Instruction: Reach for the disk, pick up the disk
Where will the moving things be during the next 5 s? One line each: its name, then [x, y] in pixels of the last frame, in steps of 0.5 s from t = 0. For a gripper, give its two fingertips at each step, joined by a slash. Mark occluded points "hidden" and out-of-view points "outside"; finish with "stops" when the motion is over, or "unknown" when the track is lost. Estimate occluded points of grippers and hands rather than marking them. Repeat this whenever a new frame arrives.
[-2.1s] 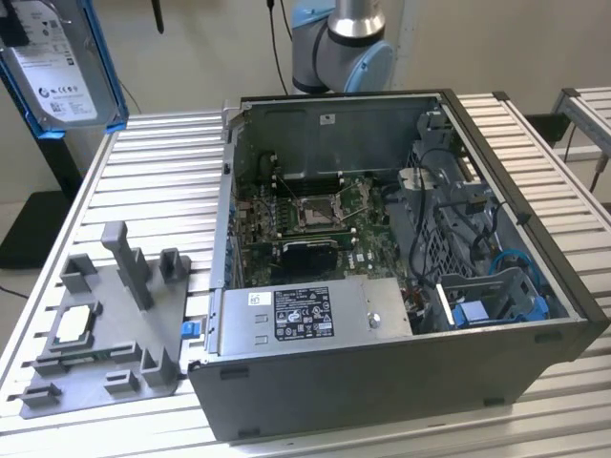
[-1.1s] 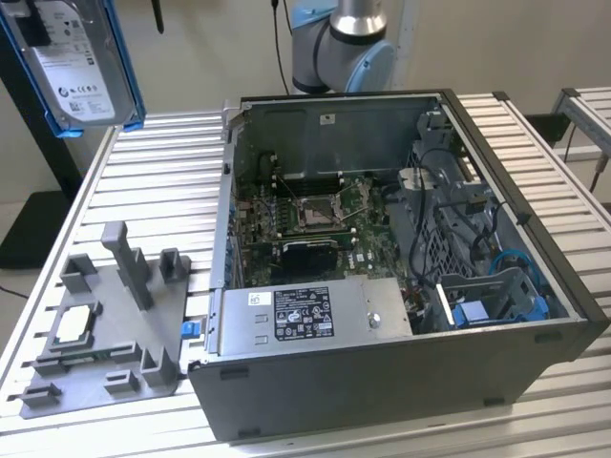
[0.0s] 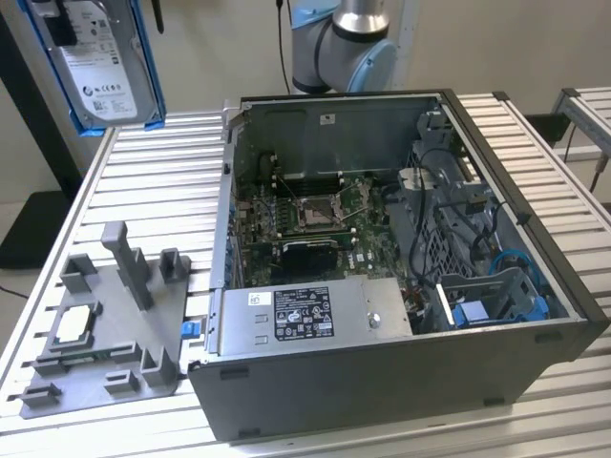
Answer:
hard disk in blue caddy: [99, 58] [119, 57] [130, 57] [149, 57] [169, 56] [180, 56] [197, 56] [212, 56] [227, 55] [241, 55] [255, 54]
black robot gripper: [66, 42]/[74, 36] [87, 42]/[95, 36] [100, 42]/[106, 36] [120, 42]/[126, 36] [143, 41]/[148, 35] [156, 41]/[160, 35] [173, 41]/[178, 35] [190, 40]/[194, 35] [206, 40]/[209, 34] [221, 40]/[223, 34] [236, 40]/[238, 34]

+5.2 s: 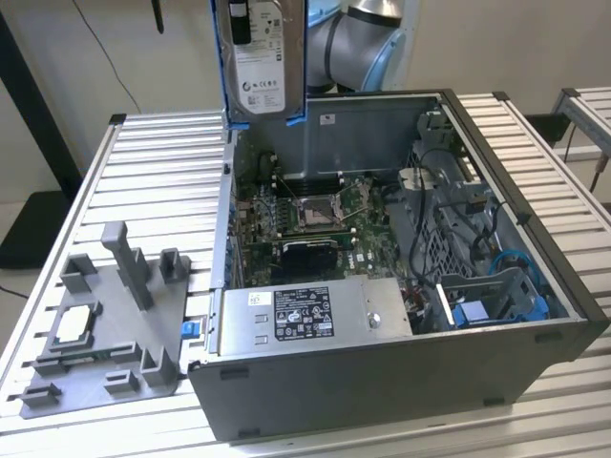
hard disk in blue caddy: [261, 54] [275, 54] [290, 53] [304, 53] [322, 52] [339, 51] [356, 51] [371, 50] [386, 50] [400, 49] [415, 49]
black robot gripper: [242, 40]/[243, 34] [257, 40]/[258, 34] [272, 39]/[273, 34] [287, 39]/[287, 33] [306, 39]/[305, 33] [324, 38]/[323, 32] [343, 37]/[341, 32] [359, 37]/[356, 31] [374, 37]/[371, 31] [389, 36]/[386, 31] [404, 36]/[400, 30]

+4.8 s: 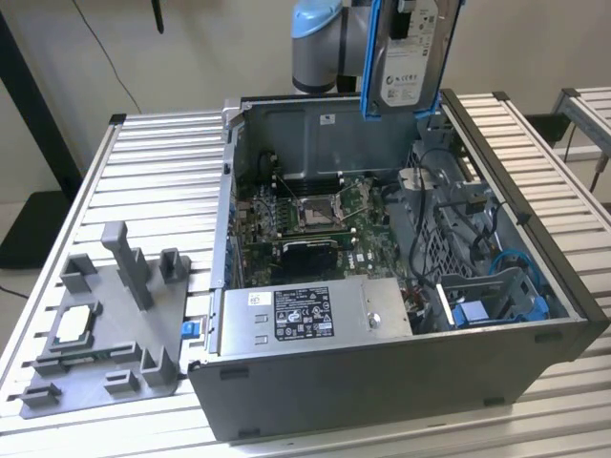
hard disk in blue caddy: [409, 49] [423, 48] [438, 48] [453, 48] [459, 48] [460, 48] [462, 50] [465, 54] [470, 59] [474, 64] [479, 70]
black robot gripper: [398, 36]/[394, 31] [414, 36]/[409, 30] [430, 36]/[425, 30] [445, 35]/[440, 30] [452, 35]/[446, 30] [453, 36]/[447, 30] [455, 38]/[449, 32] [458, 41]/[452, 36] [462, 47]/[456, 41] [467, 52]/[461, 46] [472, 58]/[465, 51]

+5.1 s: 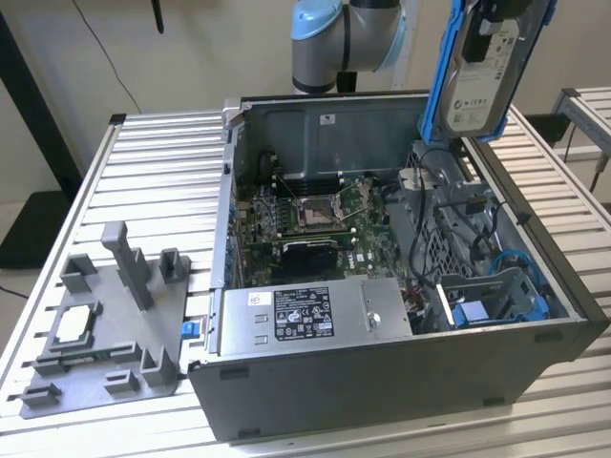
hard disk in blue caddy: [480, 71] [487, 78] [493, 85] [500, 94] [509, 105] [519, 118] [529, 134] [537, 150] [536, 162] [535, 175] [534, 188]
black robot gripper: [473, 59]/[466, 52] [478, 66]/[471, 59] [485, 74]/[477, 66] [492, 82]/[484, 74] [501, 93]/[493, 85] [511, 106]/[503, 97] [523, 124]/[514, 113] [531, 141]/[522, 130] [530, 156]/[520, 144] [528, 171]/[519, 159] [526, 186]/[518, 173]

